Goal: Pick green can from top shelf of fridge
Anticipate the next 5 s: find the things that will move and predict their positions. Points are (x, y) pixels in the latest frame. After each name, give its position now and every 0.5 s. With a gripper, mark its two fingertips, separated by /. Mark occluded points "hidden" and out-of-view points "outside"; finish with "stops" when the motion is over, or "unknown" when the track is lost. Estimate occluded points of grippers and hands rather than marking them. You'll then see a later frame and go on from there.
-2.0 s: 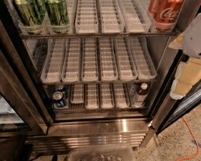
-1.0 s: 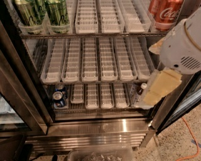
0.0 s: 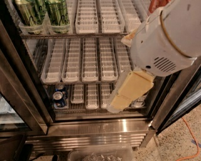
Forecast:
robot gripper: (111, 111)/(122, 41) (111, 111)/(122, 41) (111, 111)/(122, 41) (108, 111)/(120, 41) (99, 110)/(113, 43) (84, 105)/(97, 43) (78, 102)/(92, 42) (69, 102)/(86, 41) (52, 98)/(76, 41) (35, 95)/(66, 40) (26, 94)/(61, 41)

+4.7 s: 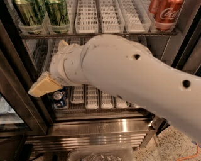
robot gripper: (29, 93)/(62, 40) (24, 94)/(60, 41) (18, 94)/(58, 41) (6, 88)/(54, 35) (0, 86)/(51, 32) (4, 79)/(51, 24) (13, 73)/(56, 25) (20, 70)/(65, 31) (21, 69)/(77, 36) (19, 67)/(76, 37) (16, 63)/(77, 35)

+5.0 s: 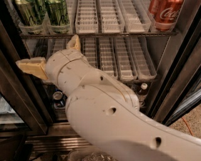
robot gripper: (16, 63)/(77, 35) (5, 51)/(71, 30) (1, 45)/(64, 28) (0, 41)/(57, 26) (0, 37)/(55, 24) (0, 33)/(55, 22) (0, 26)/(54, 17) (0, 22)/(53, 14) (0, 24)/(47, 14) (0, 23)/(42, 13) (3, 21)/(41, 10)

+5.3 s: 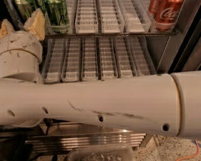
robot gripper: (5, 20)/(39, 9) (6, 18)/(35, 9) (4, 18)/(35, 8) (6, 16)/(37, 7) (7, 15)/(38, 8) (11, 10)/(39, 4) (13, 9)/(40, 4) (14, 10)/(41, 4) (14, 11)/(43, 5) (14, 10)/(42, 5) (14, 10)/(41, 5)

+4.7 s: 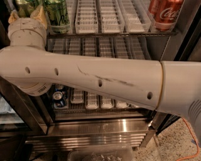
green can: (29, 15) (28, 15) (28, 15) (28, 12) (27, 6) (28, 3) (31, 9) (38, 16) (52, 27) (63, 33) (69, 35)
robot gripper: (14, 10)/(41, 5) (14, 10)/(41, 5) (14, 10)/(40, 5) (13, 8)/(40, 3) (10, 3)/(39, 0) (9, 1)/(40, 1) (12, 5)/(44, 3) (18, 13)/(51, 10) (34, 28)/(62, 25) (47, 32)/(74, 29) (54, 34)/(81, 32)

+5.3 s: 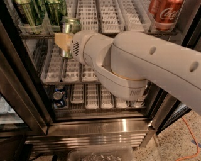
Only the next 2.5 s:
green can: (71, 38) (79, 53) (85, 65) (87, 70) (84, 64) (83, 64)
robot gripper: (55, 37)/(82, 35) (63, 52)/(91, 50) (69, 66)/(98, 61) (70, 72)/(100, 65) (67, 66)/(97, 57) (66, 70)/(95, 55)

